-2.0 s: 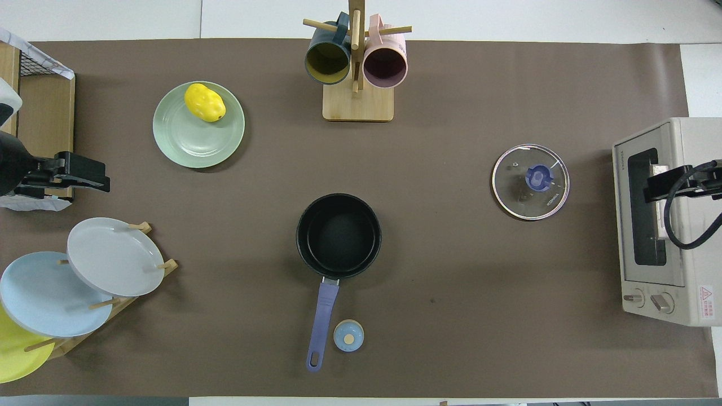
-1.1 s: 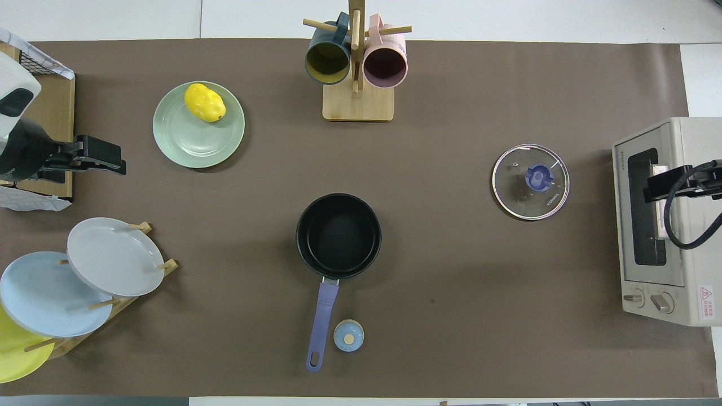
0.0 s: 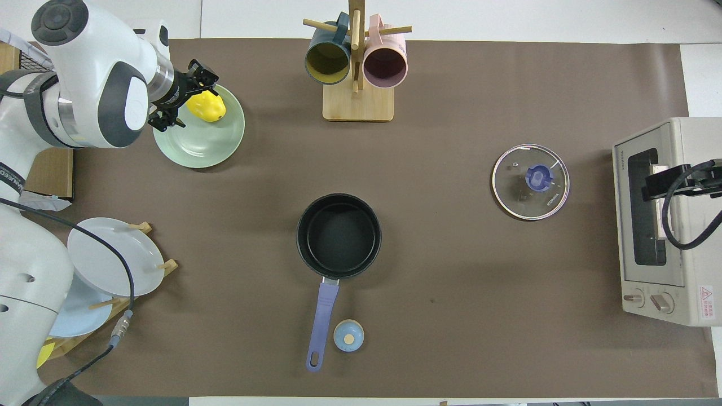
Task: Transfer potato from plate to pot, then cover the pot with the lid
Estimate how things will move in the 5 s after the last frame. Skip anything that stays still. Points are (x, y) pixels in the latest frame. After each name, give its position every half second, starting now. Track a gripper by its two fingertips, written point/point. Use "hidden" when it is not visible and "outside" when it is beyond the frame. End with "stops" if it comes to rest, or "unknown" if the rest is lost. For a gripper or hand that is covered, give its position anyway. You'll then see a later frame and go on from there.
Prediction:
yellow potato: (205, 105) (205, 105) (205, 105) (205, 105) (205, 105) (205, 107) (203, 109) (211, 123) (270, 172) (326, 216) (331, 233)
robot's left gripper: (210, 91)/(180, 121) (213, 90)/(186, 121) (210, 84)/(184, 114) (211, 80)/(184, 109) (216, 87)/(189, 115) (215, 92)/(192, 117) (212, 96)/(193, 116) (199, 96)/(176, 119) (276, 151)/(250, 177) (337, 199)/(315, 224) (337, 214)/(316, 237)
robot's right gripper: (710, 191)/(647, 194) (653, 168)/(596, 174) (589, 150)/(543, 157) (560, 165)/(520, 176) (562, 170)/(524, 183) (556, 172)/(519, 184) (549, 170)/(513, 183) (550, 166)/(513, 180) (545, 169)/(517, 179) (544, 170)/(519, 179) (553, 162)/(527, 173)

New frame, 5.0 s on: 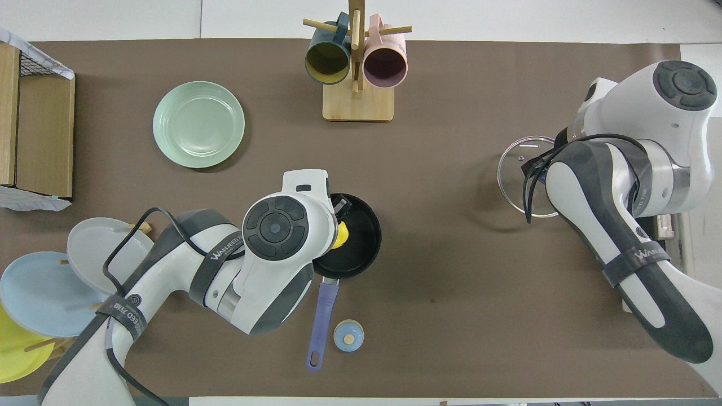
yellow potato: (331, 233) (333, 241) (334, 246) (337, 249) (337, 249) (331, 250) stops
glass lid with blue knob: (538, 177) (548, 179) (555, 184) (549, 186) (546, 186) (545, 186) (540, 187) (499, 193) (383, 219) (345, 238) (341, 235)
robot's left gripper: (337, 215)/(316, 238) (340, 226)/(320, 249) (341, 230)/(321, 252) (345, 233)/(325, 255) (346, 233)/(326, 255) (342, 232)/(320, 255) (331, 210)/(300, 240) (232, 146)/(190, 179) (134, 136)/(77, 157) (95, 157)/(29, 166) (116, 173)/(50, 178)
robot's right gripper: (553, 162)/(527, 172) (566, 162)/(536, 176) (575, 165)/(544, 180) (569, 167)/(537, 180) (565, 168)/(533, 181) (565, 168)/(533, 181) (563, 168)/(531, 181) (527, 174)/(493, 184) (392, 211)/(357, 213) (367, 230)/(333, 234) (352, 233)/(320, 237)

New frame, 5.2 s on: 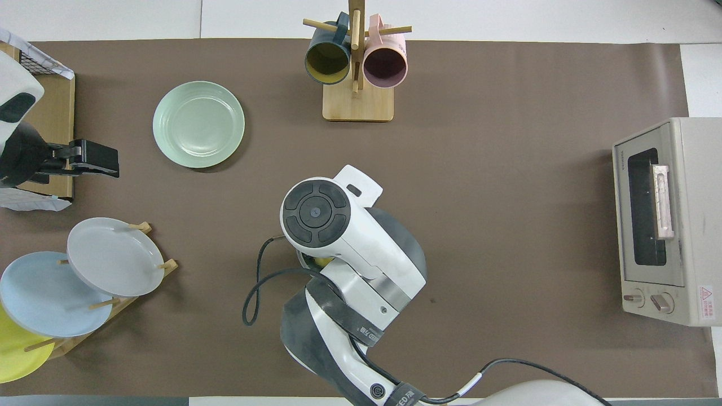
robot's left gripper: (112, 169)/(45, 175) (98, 163)/(32, 168) (107, 156)/(41, 161) (106, 156)/(40, 160) (97, 161)/(32, 162) (97, 161)/(31, 163) (104, 172)/(41, 175) (105, 172)/(42, 175) (105, 172)/(42, 175) (105, 169)/(42, 172) (96, 164)/(33, 169)
robot's right gripper: (353, 231)/(322, 236) (349, 226)/(319, 232) (349, 229)/(319, 234) (348, 228)/(318, 233) (349, 227)/(319, 233) (348, 226)/(319, 231) (351, 226)/(316, 232) (358, 218)/(313, 225) (406, 191)/(354, 195) (581, 158)/(519, 159) (677, 177)/(612, 178)

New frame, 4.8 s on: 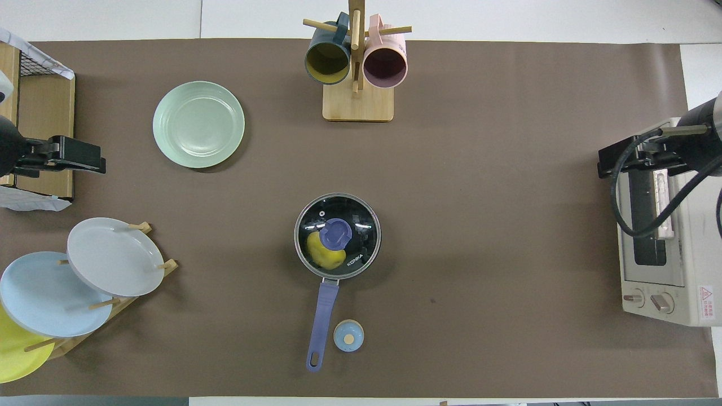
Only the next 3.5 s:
robot's left gripper: (99, 164)/(35, 168) (95, 166)/(32, 170) (87, 180)/(24, 188) (93, 180)/(30, 188) stops
robot's right gripper: (667, 167)/(602, 169) (690, 180)/(627, 181) (713, 187)/(652, 191) (721, 182)/(659, 188) (721, 184)/(659, 189) (703, 183)/(641, 187) stops

